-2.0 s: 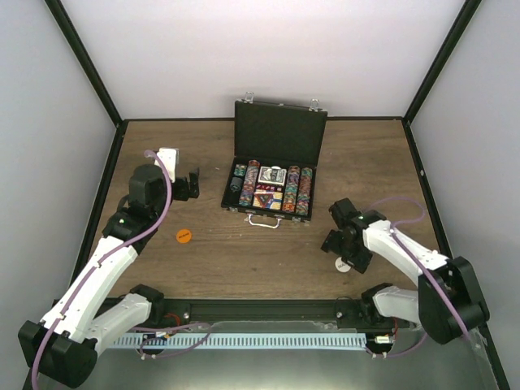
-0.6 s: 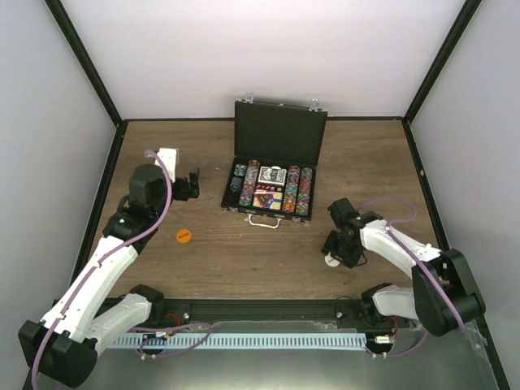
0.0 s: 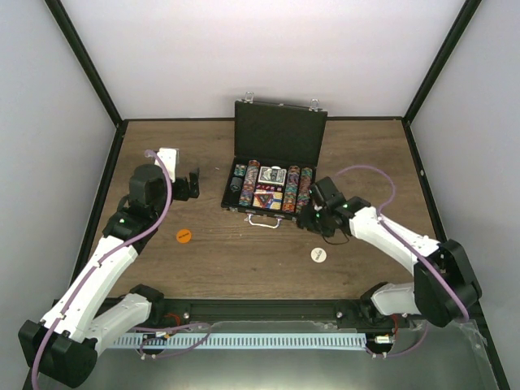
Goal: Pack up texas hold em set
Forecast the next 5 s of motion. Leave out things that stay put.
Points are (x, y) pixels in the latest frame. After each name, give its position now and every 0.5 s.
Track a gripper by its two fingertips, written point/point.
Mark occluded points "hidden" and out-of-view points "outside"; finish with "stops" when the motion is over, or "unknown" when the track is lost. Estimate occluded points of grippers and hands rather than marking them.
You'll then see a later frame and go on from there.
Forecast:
robot's right gripper: (297, 222)/(311, 227) (296, 224)/(319, 229) (302, 249)/(329, 253) (305, 255)/(330, 259) (309, 254)/(326, 257) (312, 253)/(326, 255) (290, 213)/(305, 213) (272, 202)/(286, 201) (268, 201)/(282, 200) stops

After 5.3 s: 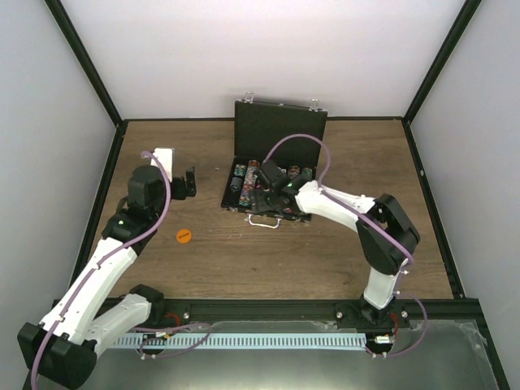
robot's left gripper: (160, 164)/(193, 167) (127, 167)/(161, 161) (128, 167)/(162, 161) (129, 167)/(163, 161) (130, 166)/(164, 161) (131, 166)/(164, 161) (132, 166)/(165, 161) (134, 166)/(168, 161) stops
robot's right gripper: (253, 203)/(276, 199) (194, 243)/(215, 224) (182, 247)/(196, 228) (181, 245)/(192, 228) (180, 241)/(188, 229) (197, 240)/(205, 229) (206, 225)/(219, 214) (197, 227)/(214, 215) (204, 227)/(222, 216) (203, 220)/(220, 211) (202, 217)/(216, 209)

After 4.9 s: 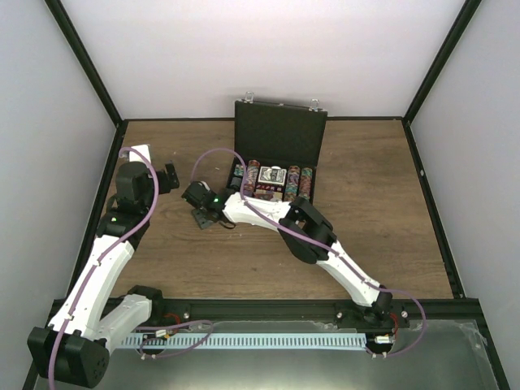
robot's right gripper: (202, 217)/(216, 209) (208, 221)/(220, 214) (230, 245)/(243, 237) (235, 253)/(251, 244) (235, 252)/(251, 242) (235, 249)/(249, 240) (239, 248)/(251, 240) (251, 216)/(265, 210) (256, 182)/(270, 178) (255, 186)/(274, 181) (259, 169)/(288, 163)

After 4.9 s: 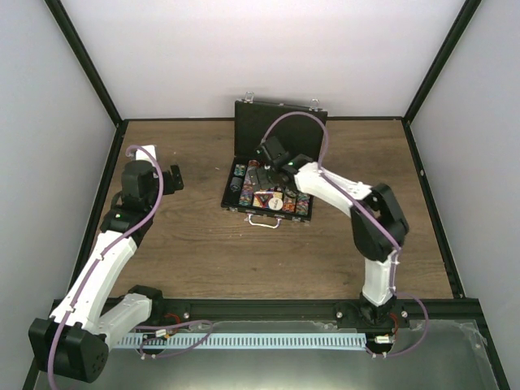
black poker case: (274, 162) (274, 162) (274, 162) (273, 163) (270, 179) (269, 188) stops
robot's left gripper: (143, 167)/(176, 164) (144, 167)/(177, 165) (146, 168)/(178, 166) (148, 169)/(180, 167) (147, 169)/(179, 167) (161, 169)/(191, 167) (210, 189)/(227, 187) (221, 205)/(233, 202) (224, 211)/(232, 209) (229, 210)/(233, 209) (225, 215)/(230, 214)
robot's right gripper: (255, 179)/(283, 172) (310, 153)/(336, 157) (317, 117)/(335, 120) (308, 119)/(317, 117) (296, 164)/(294, 153) (293, 182)/(309, 180) (257, 185)/(272, 181) (249, 190)/(263, 187) stops

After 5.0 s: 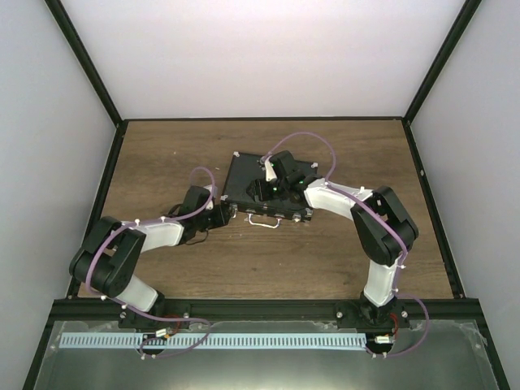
black poker case: (269, 188) (269, 188) (269, 188) (269, 188) (269, 188) (269, 188) (269, 187) (270, 186) (271, 185) (274, 181) (274, 177)
robot's left gripper: (225, 215)/(230, 214) (225, 217)/(228, 217) (212, 217)/(224, 215) (223, 223)/(232, 221) (224, 218)/(230, 217) (225, 216)/(231, 215) (227, 214)/(232, 213) (230, 212)/(232, 212) (231, 208)/(232, 208) (235, 198)/(237, 197) (215, 183)/(224, 180)
robot's right gripper: (247, 192)/(261, 189) (246, 192)/(261, 189) (248, 194)/(262, 192) (248, 195)/(262, 192) (249, 195)/(262, 192) (249, 195)/(262, 192) (249, 195)/(262, 193) (249, 194)/(262, 192) (249, 192)/(262, 190) (251, 195)/(264, 193) (282, 187)/(301, 187)

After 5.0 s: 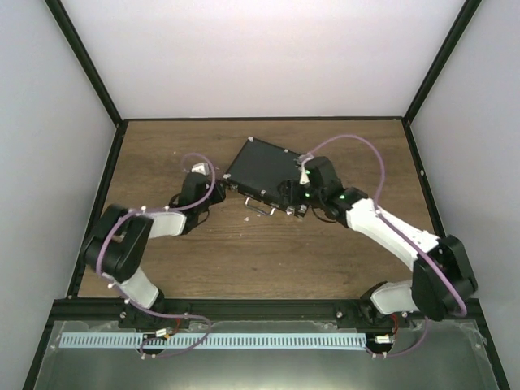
robot's left gripper: (217, 185)/(225, 182) (240, 192)/(254, 191) (276, 201)/(288, 201) (277, 212)/(285, 212) (268, 219)/(275, 219) (254, 222)/(264, 221) (264, 218)/(271, 218) (268, 219)/(270, 219) (272, 216)/(273, 216) (254, 216)/(265, 217) (209, 167)/(235, 168)
robot's right gripper: (279, 188)/(297, 187) (307, 194)/(323, 199) (298, 199)/(310, 203) (298, 201)/(306, 204) (286, 205)/(294, 208) (284, 207)/(292, 210) (284, 207)/(291, 210) (284, 206)/(292, 209) (284, 205)/(292, 208) (281, 216)/(292, 220) (300, 183)/(324, 186)

